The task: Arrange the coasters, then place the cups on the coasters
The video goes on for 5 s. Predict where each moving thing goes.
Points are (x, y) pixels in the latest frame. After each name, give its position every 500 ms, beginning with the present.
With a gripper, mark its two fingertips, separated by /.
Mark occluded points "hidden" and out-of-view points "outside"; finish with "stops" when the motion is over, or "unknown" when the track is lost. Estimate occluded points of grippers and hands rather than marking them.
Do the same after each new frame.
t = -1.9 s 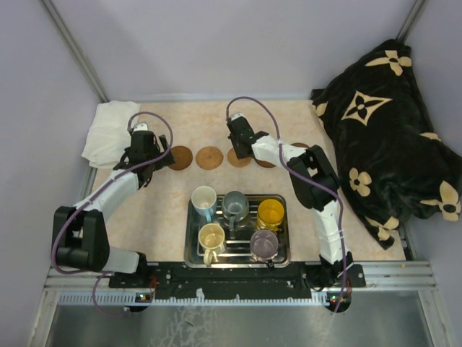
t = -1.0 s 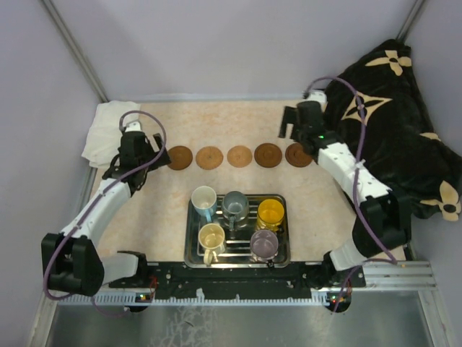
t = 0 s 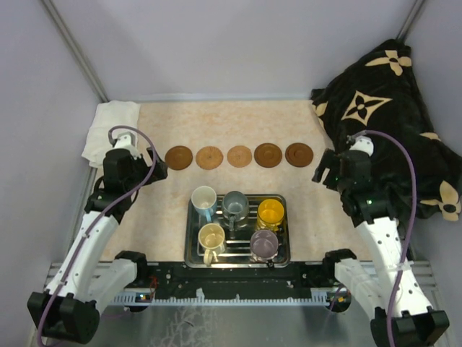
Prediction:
yellow mug: (271, 215) (271, 215) (271, 215) (270, 215) (267, 213) (269, 201) (285, 171) (295, 142) (297, 139) (302, 139) (301, 144)
robot's left gripper: (142, 171)/(165, 165) (150, 176)/(174, 172) (159, 182)/(184, 178) (157, 184)/(182, 179) stops
robot's right gripper: (318, 169)/(341, 177) (293, 193)/(314, 195) (280, 206)/(289, 206) (276, 207)/(284, 207) (280, 207)/(281, 207) (285, 199)/(286, 199) (298, 168)/(299, 168) (311, 137)/(312, 137) (310, 137)/(311, 137) (315, 137)/(316, 137) (314, 143)/(314, 143)

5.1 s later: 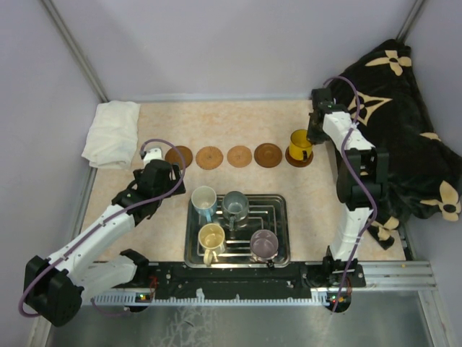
robot's right gripper: (314, 143)/(314, 143) (314, 145)/(314, 145) (314, 145)/(315, 145) (314, 146)/(315, 146) (312, 149)/(316, 149) (308, 149)/(315, 150) (309, 141)/(317, 143) (314, 145)/(321, 146) (318, 114)/(344, 122) (313, 127)/(330, 133) (292, 189)/(309, 191)

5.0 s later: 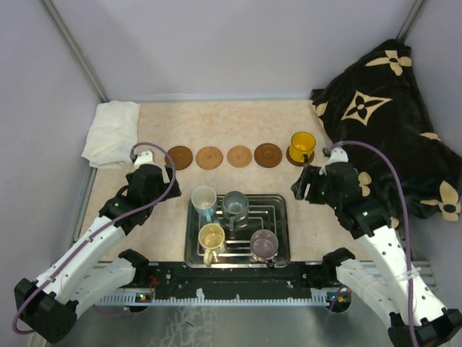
purple mug: (264, 246) (264, 246) (264, 246) (264, 246) (268, 242) (266, 216) (266, 163) (265, 131) (267, 139) (268, 143) (269, 147)
robot's right gripper: (293, 186)/(310, 188) (271, 225)/(288, 222) (266, 234)/(282, 230) (271, 240)/(280, 238) (281, 238)/(283, 238) (274, 215)/(275, 214) (283, 151)/(284, 151) (279, 127)/(280, 127) (278, 136)/(280, 136) (280, 142)/(281, 142) (281, 148)/(282, 147)

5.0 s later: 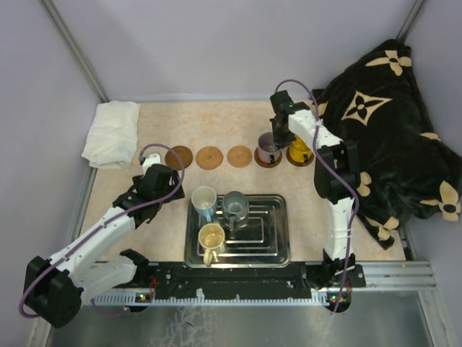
grey mug: (235, 207) (235, 207) (235, 207) (235, 207) (235, 207) (235, 207) (235, 207) (235, 207) (233, 199) (230, 187) (236, 162)
robot's right gripper: (281, 147)/(282, 147) (280, 148)/(282, 148) (278, 147)/(283, 146) (278, 139)/(285, 138) (274, 132)/(288, 132) (250, 186)/(266, 185) (244, 199)/(259, 196) (242, 202)/(252, 200) (246, 204)/(247, 204) (249, 186)/(250, 186) (250, 153)/(251, 152)

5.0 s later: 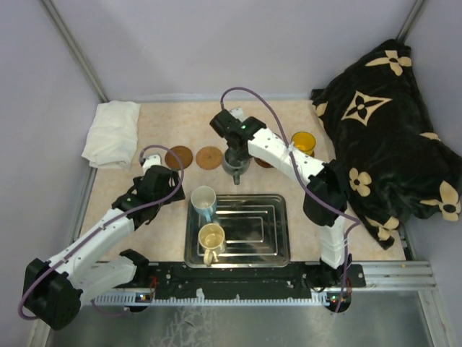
grey mug: (236, 163) (239, 150) (240, 145) (240, 147) stops
robot's left gripper: (156, 194)/(180, 189) (158, 194)/(182, 189) (159, 194)/(183, 189) (159, 194)/(183, 190) (160, 195)/(183, 190) (160, 195)/(184, 190) (160, 195)/(184, 190) (160, 195)/(184, 190) (160, 195)/(184, 190) (161, 195)/(185, 190) (167, 193)/(191, 190)
robot's right gripper: (249, 155)/(250, 155) (247, 139)/(248, 138) (253, 137)/(254, 136) (252, 138)/(253, 137) (251, 143)/(252, 143) (251, 143)/(252, 143) (249, 144)/(252, 143) (247, 146)/(252, 143) (246, 136)/(257, 131) (247, 142)/(263, 137) (261, 171)/(272, 168)

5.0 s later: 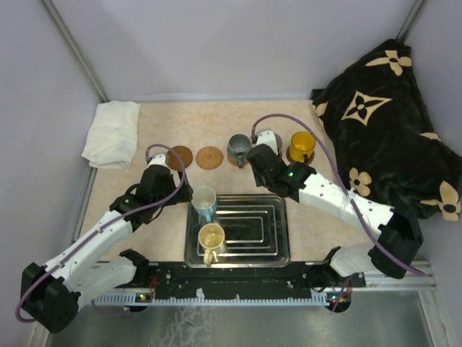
light blue mug: (204, 202) (204, 202) (204, 202) (205, 202) (208, 192) (211, 170) (207, 149) (205, 145) (206, 149) stops
robot's left gripper: (168, 194)/(192, 190) (176, 198)/(199, 196) (184, 200)/(202, 199) (195, 198)/(201, 197) (200, 193)/(202, 193) (201, 164)/(203, 164) (197, 141)/(198, 141) (195, 140)/(197, 140) (198, 146)/(200, 147) stops
robot's right gripper: (261, 173)/(271, 171) (259, 187)/(269, 184) (260, 189)/(270, 187) (260, 189)/(269, 187) (261, 189)/(269, 187) (262, 190)/(270, 188) (266, 191)/(274, 189) stops

